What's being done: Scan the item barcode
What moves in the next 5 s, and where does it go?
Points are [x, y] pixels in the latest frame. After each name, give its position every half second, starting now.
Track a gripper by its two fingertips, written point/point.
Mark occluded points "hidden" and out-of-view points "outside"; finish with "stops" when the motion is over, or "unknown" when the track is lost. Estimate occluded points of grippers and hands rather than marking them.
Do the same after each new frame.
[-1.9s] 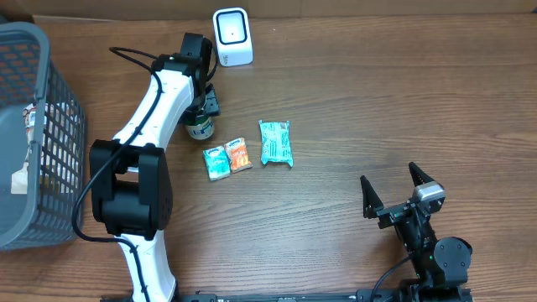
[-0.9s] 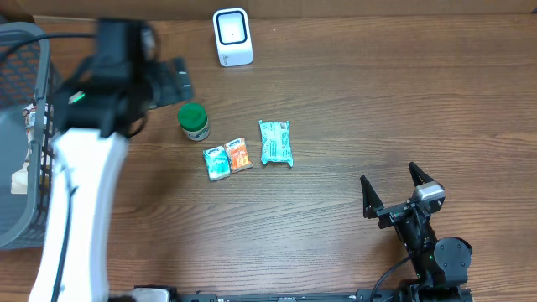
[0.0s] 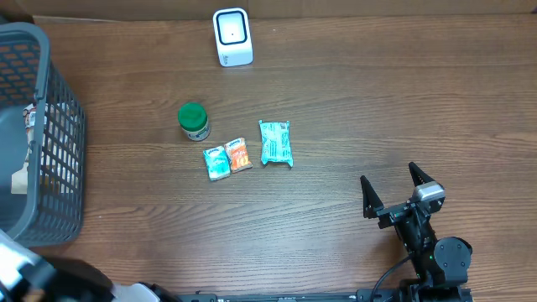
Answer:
beige and brown snack pouch: [40, 148] [40, 147] [40, 147] [40, 146] [38, 144] [36, 143] [15, 110] [90, 89] [237, 91] [291, 132] [336, 165]
robot's left gripper: outside outside/[22, 152] [5, 178]/[37, 153] [14, 169]/[47, 150] [31, 161]/[46, 153] [40, 160]/[41, 159] outside outside [214, 92]/[214, 92] [298, 142]/[298, 142] [312, 163]/[326, 161]

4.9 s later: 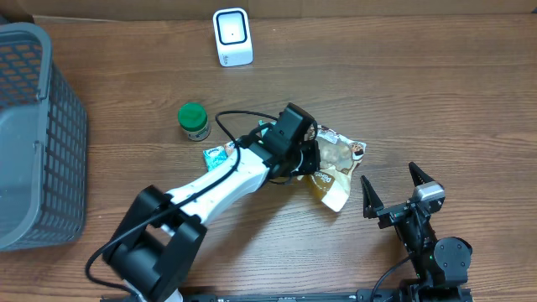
beige and brown snack pouch: [333, 165] [351, 166] stops
robot's left gripper: [315, 162]/[316, 161] [295, 164]/[327, 160] [198, 143]/[231, 140] [94, 139]/[139, 131] [50, 148]/[100, 136] [72, 134]/[118, 129] [86, 123]/[131, 124] stops
robot's right gripper: [365, 177]/[407, 164] [365, 177]/[407, 164] [365, 177]/[407, 164] [365, 177]/[407, 164] [365, 177]/[407, 164] [365, 177]/[407, 164] [365, 177]/[407, 164] [365, 177]/[408, 164] [366, 175]/[410, 160] [390, 126]/[436, 120] [408, 112]/[438, 126]

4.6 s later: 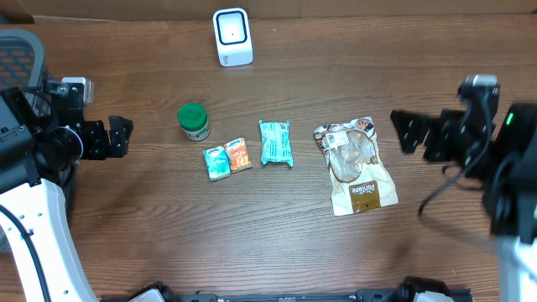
beige and brown snack pouch: [355, 166] [355, 166] [355, 166] [355, 166] [343, 166] [322, 166] [325, 159] [333, 140] [308, 114] [276, 88] [278, 68]
robot's right gripper: [396, 114]/[439, 112] [403, 119]/[432, 132] [389, 139]/[412, 148] [382, 147]/[401, 152] [361, 154]/[374, 155] [323, 161]/[325, 161] [336, 160]/[336, 160] [345, 129]/[345, 129] [328, 90]/[328, 90] [285, 82]/[285, 82] [297, 72]/[297, 72]

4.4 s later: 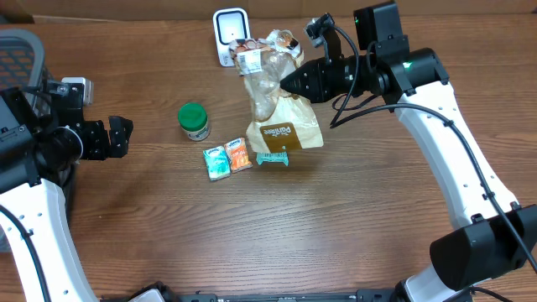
beige and brown snack pouch: [275, 92] [277, 72] [279, 52] [279, 35] [270, 32] [265, 30] [274, 35] [283, 40] [298, 51] [340, 87] [383, 122]
robot's right gripper: [284, 84]/[284, 84] [297, 75]/[297, 75] [284, 40]/[284, 40] [270, 5]/[270, 5] [264, 20]/[264, 20] [259, 19]/[259, 19] [252, 20]/[252, 20] [255, 20]/[255, 20] [307, 12]/[307, 12] [403, 55]/[403, 55] [415, 112]/[415, 112]

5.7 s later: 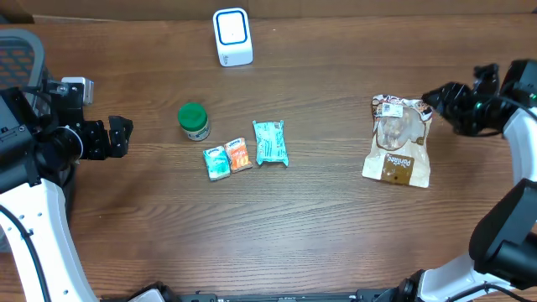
robot's right gripper: [424, 97]/[440, 111] [395, 81]/[423, 98] [359, 100]/[380, 106] [352, 128]/[374, 133] [355, 149]/[383, 154] [365, 150]/[397, 157] [357, 106]/[390, 117] [345, 81]/[372, 89] [296, 119]/[307, 120] [262, 153]/[268, 154] [268, 161]/[273, 164]

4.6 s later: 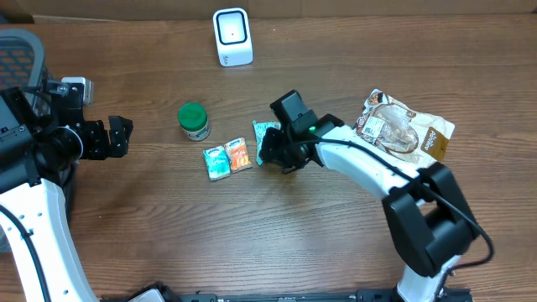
large teal packet: [270, 143] [271, 143] [272, 143] [273, 143] [273, 142] [275, 138] [277, 134] stops
small orange packet: [238, 155] [238, 155] [238, 156] [237, 156] [240, 157] [245, 159] [250, 162] stops
robot's right gripper: [264, 156]/[270, 158] [270, 162]/[275, 164] [286, 135]/[297, 137] [272, 145]/[283, 146] [248, 167]/[259, 168] [263, 156]/[274, 158] [284, 146]/[295, 148] [300, 121]/[315, 123] [323, 107]/[343, 110] [308, 108]/[328, 110] [282, 128]/[297, 128]

